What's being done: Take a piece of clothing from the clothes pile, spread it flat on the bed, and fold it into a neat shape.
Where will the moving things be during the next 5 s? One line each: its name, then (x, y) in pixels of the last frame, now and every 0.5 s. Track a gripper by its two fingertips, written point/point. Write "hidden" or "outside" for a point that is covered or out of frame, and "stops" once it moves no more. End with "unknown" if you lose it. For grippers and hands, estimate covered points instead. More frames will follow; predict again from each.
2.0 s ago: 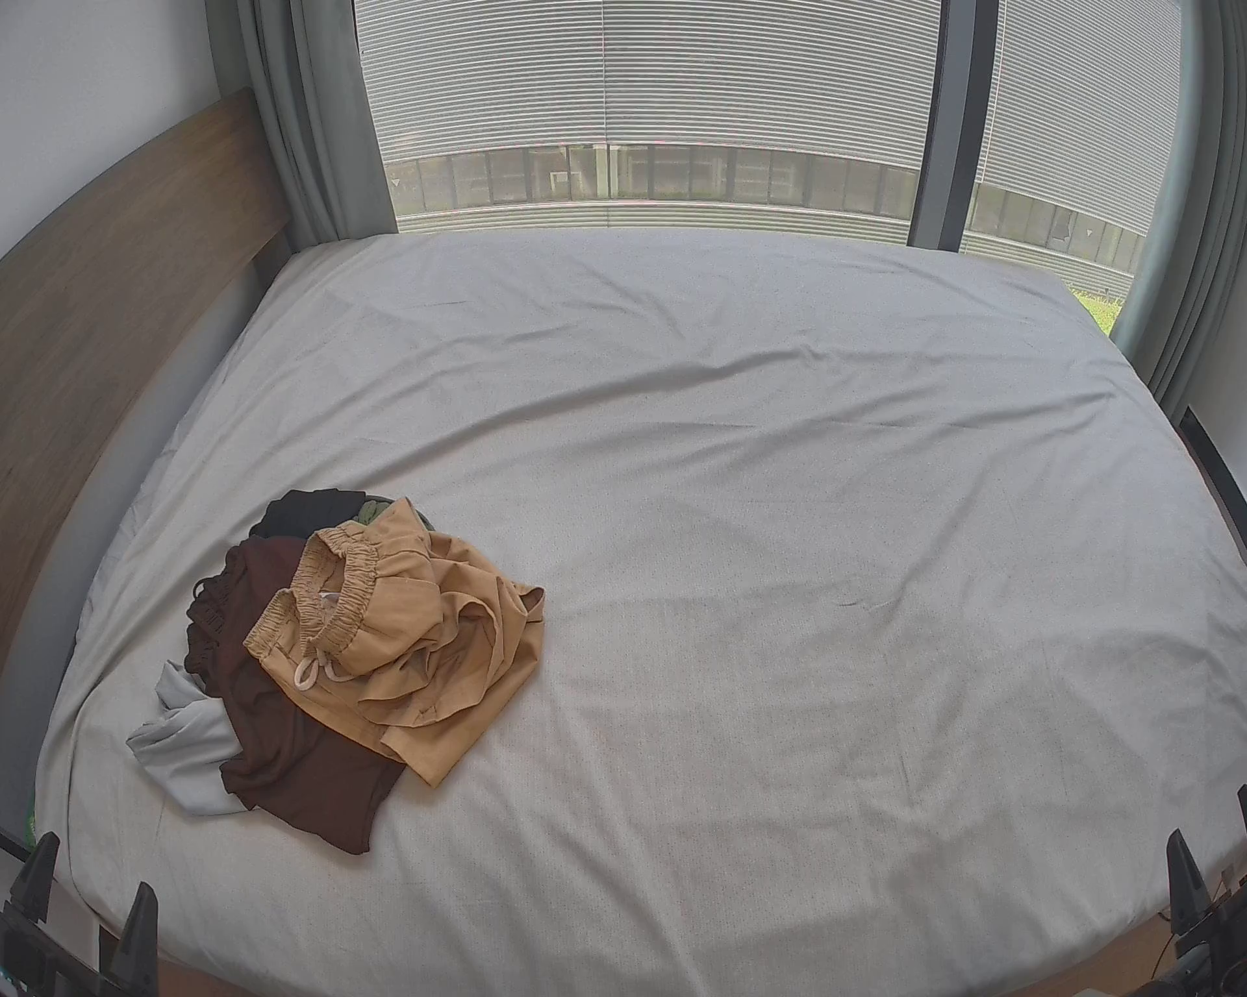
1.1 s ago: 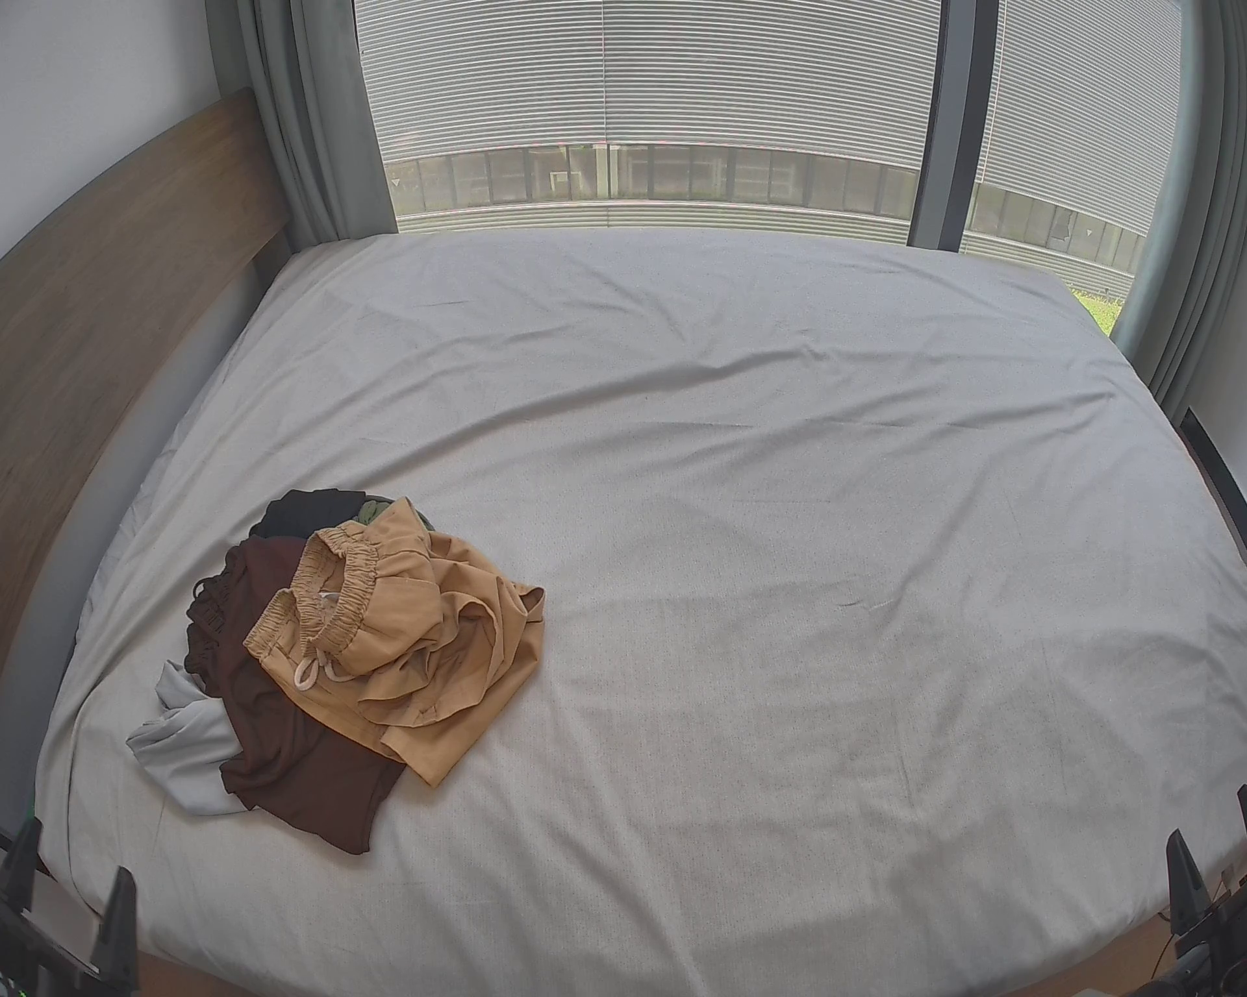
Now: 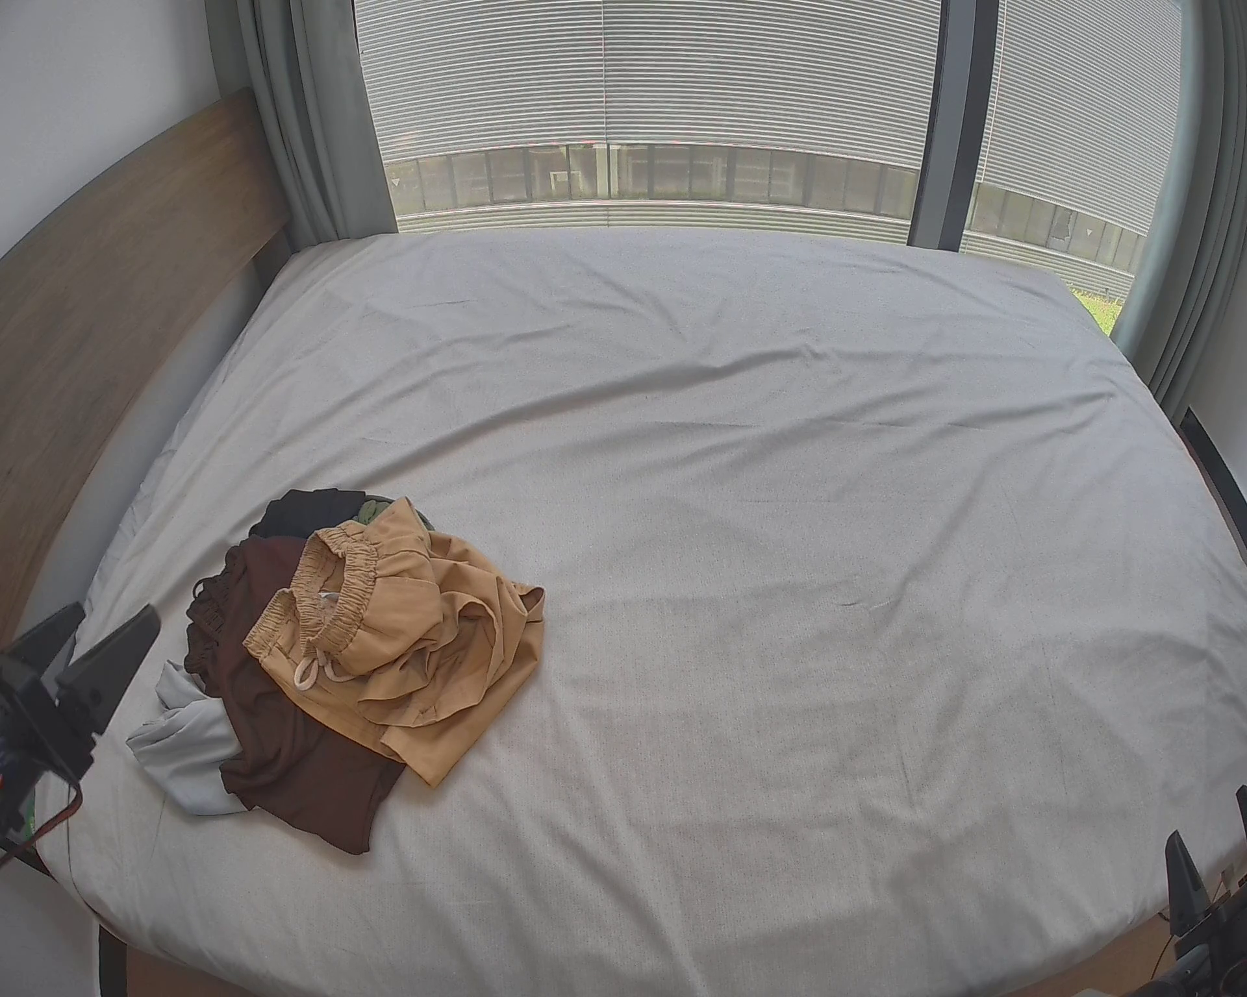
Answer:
robot's left gripper: (78, 607)/(147, 615) (166, 537)/(241, 531) (225, 536)/(299, 523) (258, 555)/(327, 535) (286, 564)/(354, 543) (310, 565)/(377, 543) (333, 571)/(398, 548) (362, 575)/(426, 550) (378, 571)/(424, 553) (400, 568)/(404, 566) (386, 527)/(388, 523)

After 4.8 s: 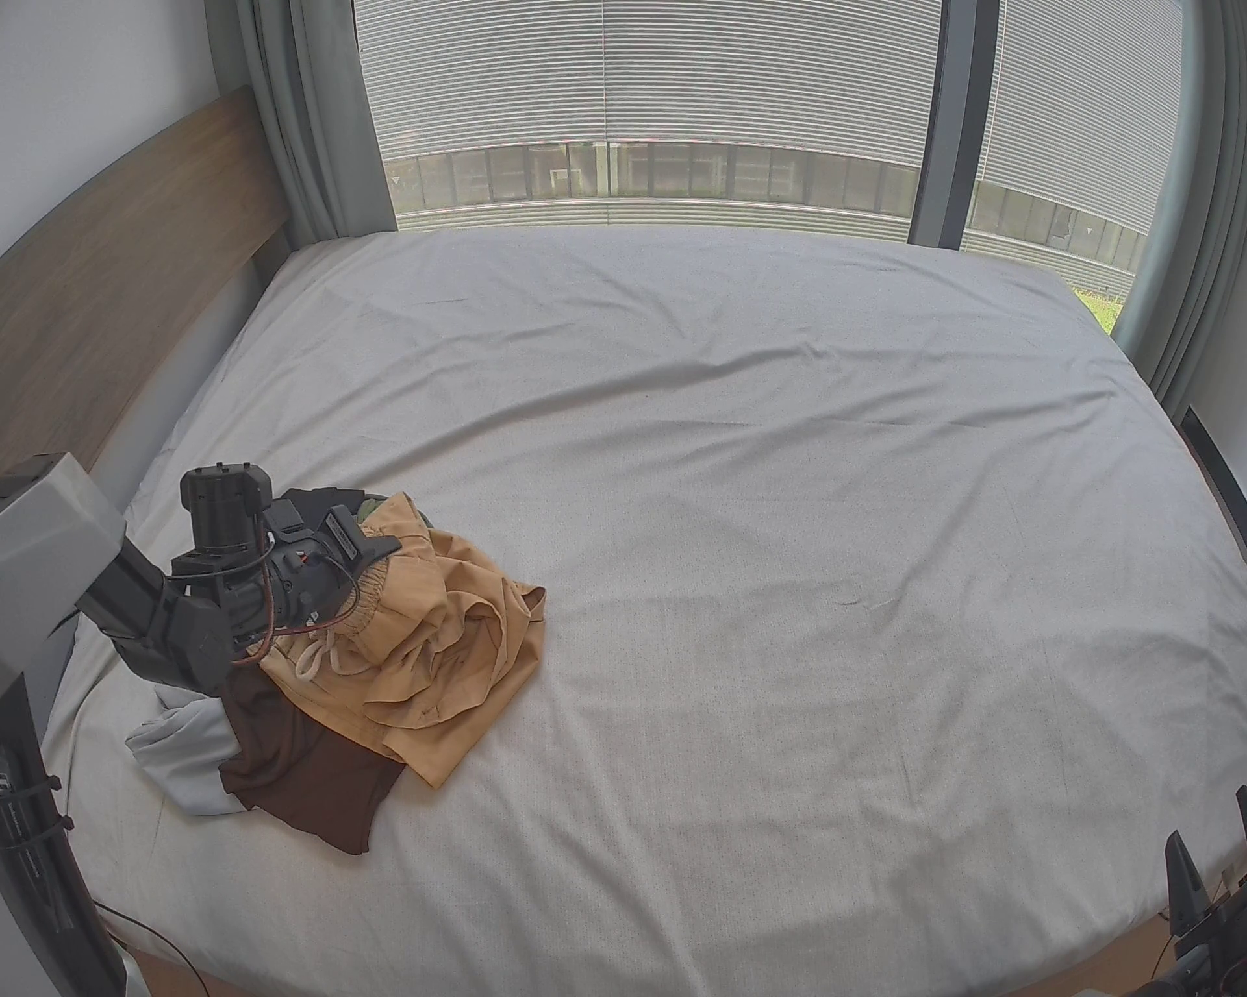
tan drawstring shorts: (401, 637) (403, 629) (407, 621) (438, 616) (457, 609) (467, 602) (513, 601) (559, 600) (639, 600) (719, 601) (799, 602)
robot's left gripper: (395, 547)/(398, 543) (367, 500)/(368, 495) (364, 465)/(364, 459) (393, 426)/(392, 419) (416, 399)/(416, 392) (411, 366)/(410, 359) (464, 363)/(463, 355) (567, 314)/(567, 305) (664, 354)/(665, 347) (750, 334)/(751, 326) (862, 304)/(862, 295)

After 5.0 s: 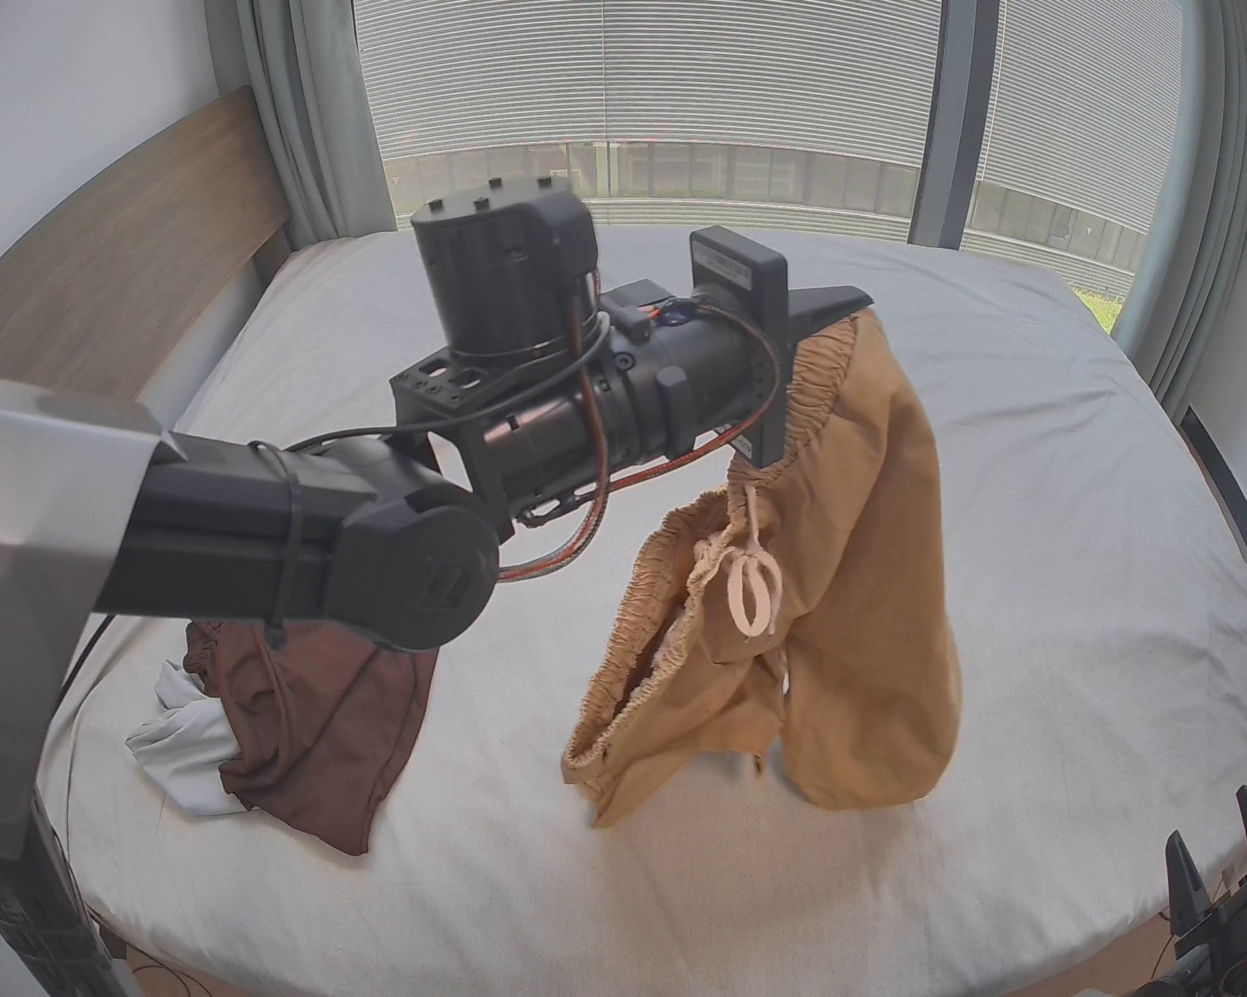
tan drawstring shorts: (799, 602) (826, 611) (792, 624) (733, 629) (683, 629) (669, 654) (665, 666) stops
robot's left gripper: (862, 304)/(862, 295) (965, 274)/(965, 264) (798, 339)/(799, 332) (654, 400)/(656, 394) (497, 412)/(498, 406) (448, 544)/(450, 541) (425, 577)/(428, 575) (428, 596)/(430, 594) (433, 601)/(435, 600) (438, 597)/(441, 596) (438, 590)/(441, 588)
robot's right gripper: (1179, 828)/(1243, 785) (1179, 828)/(1243, 785) (1179, 828)/(1243, 785) (1179, 828)/(1243, 785) (1179, 828)/(1243, 785) (1179, 828)/(1243, 785) (1179, 828)/(1243, 785) (1180, 827)/(1244, 785) (1232, 779)/outside outside (1131, 364)/(1163, 407)

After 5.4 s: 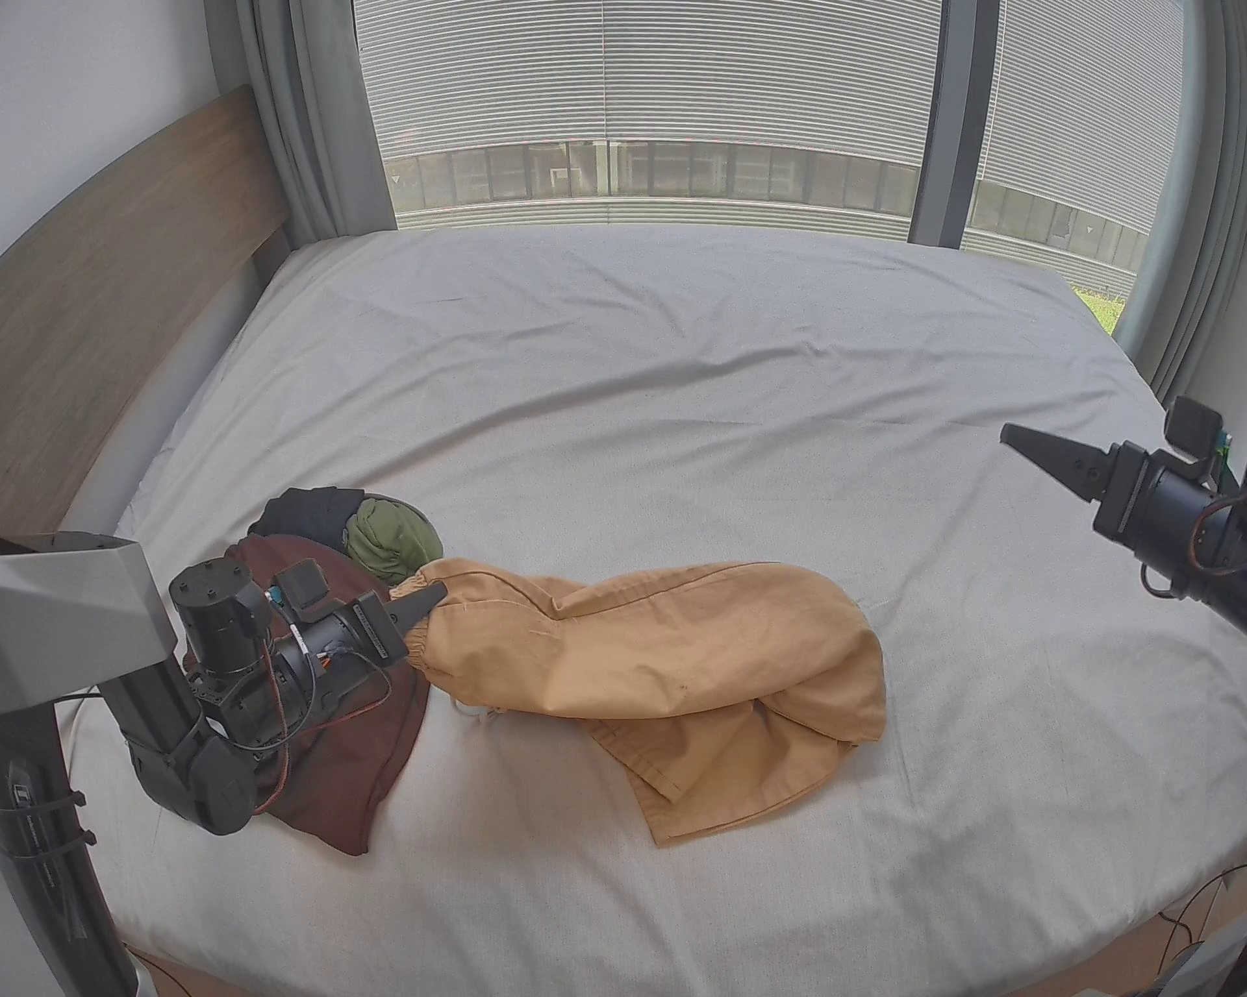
tan drawstring shorts: (666, 674) (666, 674) (666, 674) (666, 674) (666, 674) (660, 676) (653, 678) (648, 684) (647, 692) stops
robot's left gripper: (438, 588)/(441, 587) (438, 587)/(441, 586) (436, 586)/(439, 585) (437, 587)/(440, 585) (437, 586)/(440, 585) (437, 585)/(440, 584) (435, 582)/(437, 580) (426, 569)/(429, 568) stops
robot's right gripper: (1010, 423)/(1061, 452) (954, 488)/(1006, 518) (929, 540)/(974, 574) (898, 585)/(942, 621) (873, 628)/(914, 664) (862, 659)/(877, 675) (864, 672)/(866, 674) (798, 804)/(800, 804) (795, 848)/(798, 848) (799, 760)/(845, 763) (802, 669)/(843, 686)

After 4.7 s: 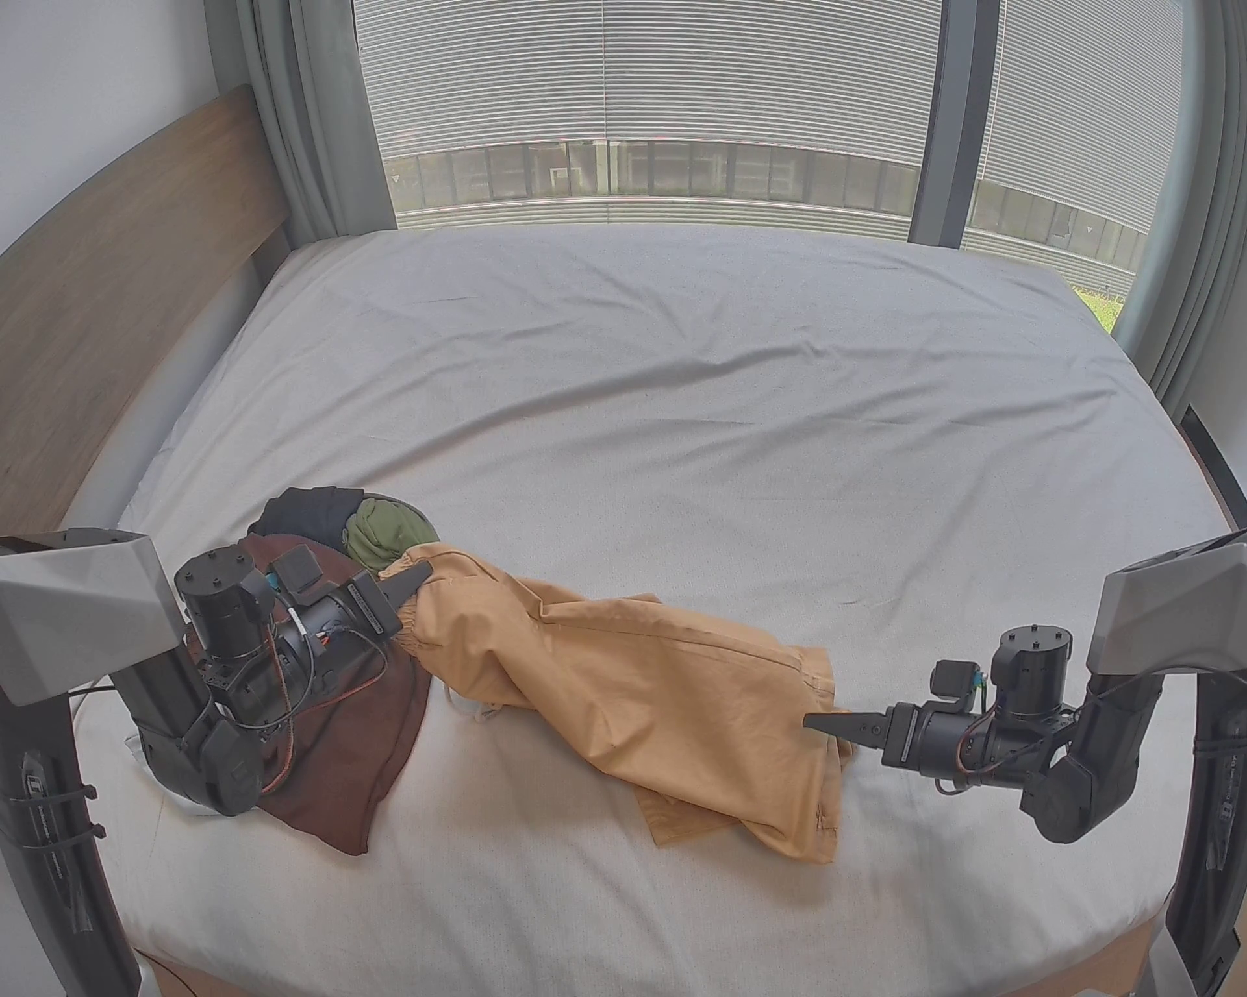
tan drawstring shorts: (647, 695) (647, 695) (647, 695) (647, 695) (650, 696) (652, 697) (653, 697) (653, 696) (653, 695) (654, 692) (662, 671)
robot's right gripper: (808, 717)/(851, 729) (795, 655)/(835, 675) (786, 655)/(822, 676) (789, 654)/(822, 676) (824, 658)/(826, 660) (845, 658)/(847, 659) (816, 657)/(838, 680) (792, 655)/(814, 674) (783, 634)/(805, 652) (793, 634)/(797, 637) (821, 603)/(822, 604)

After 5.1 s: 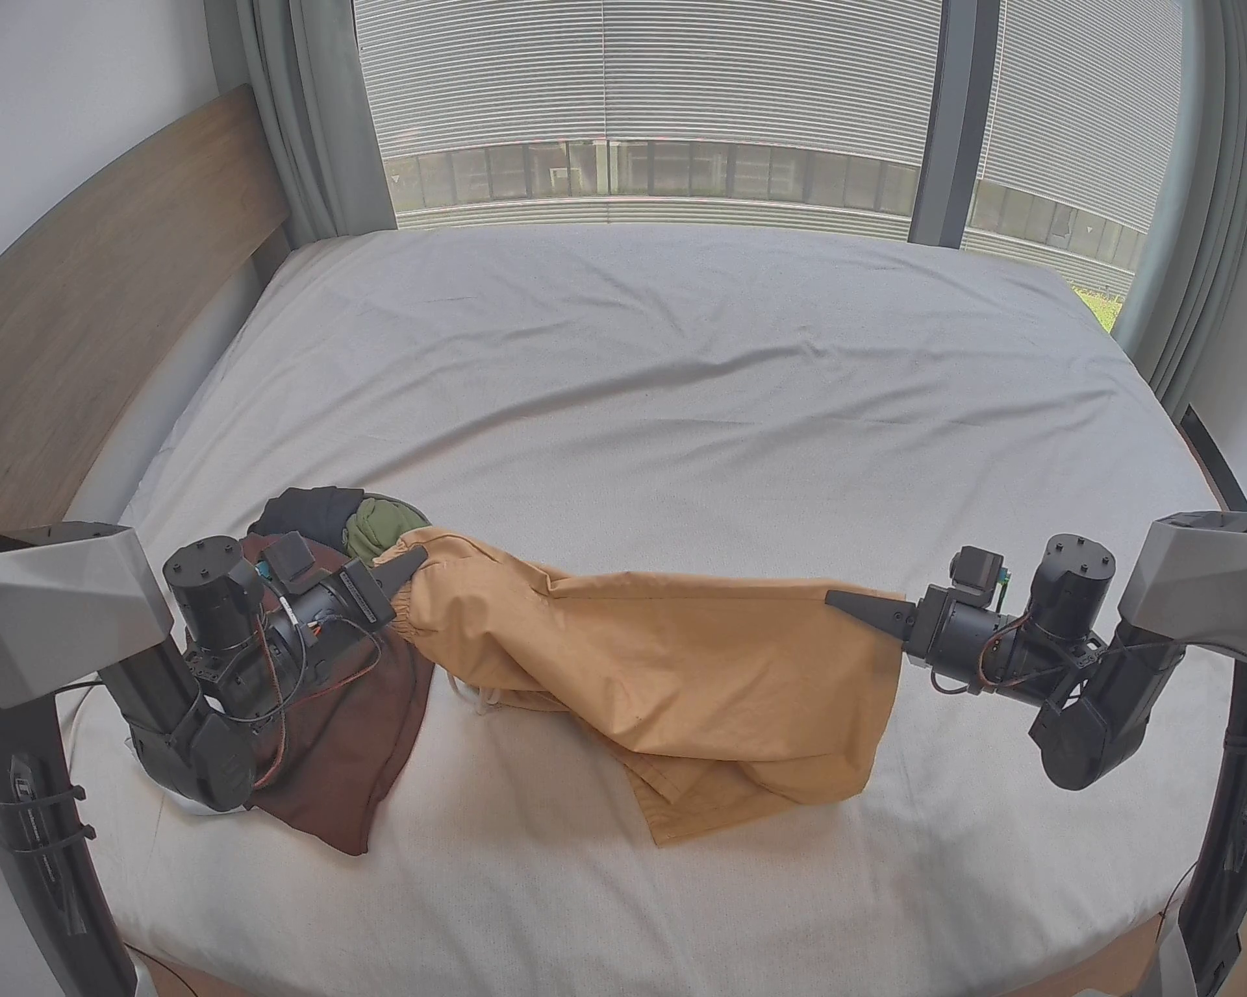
tan drawstring shorts: (664, 666) (680, 641) (684, 620) (680, 607) (682, 605) (686, 609) (686, 602) stops
robot's left gripper: (418, 553)/(420, 551) (413, 540)/(416, 538) (403, 504)/(405, 502) (388, 475)/(390, 473) (391, 483)/(394, 481) (402, 504)/(405, 503) (402, 487)/(405, 485) (418, 459)/(422, 458) (440, 453)/(444, 451) (451, 446)/(454, 444) (459, 454)/(462, 452)
robot's right gripper: (830, 592)/(831, 593) (887, 531)/(888, 532) (918, 499)/(918, 500) (930, 478)/(930, 480) (941, 465)/(941, 466) (952, 460)/(953, 462) (949, 454)/(950, 455) (927, 434)/(928, 435) (913, 442)/(914, 443) (902, 448)/(902, 449) (897, 443)/(898, 445)

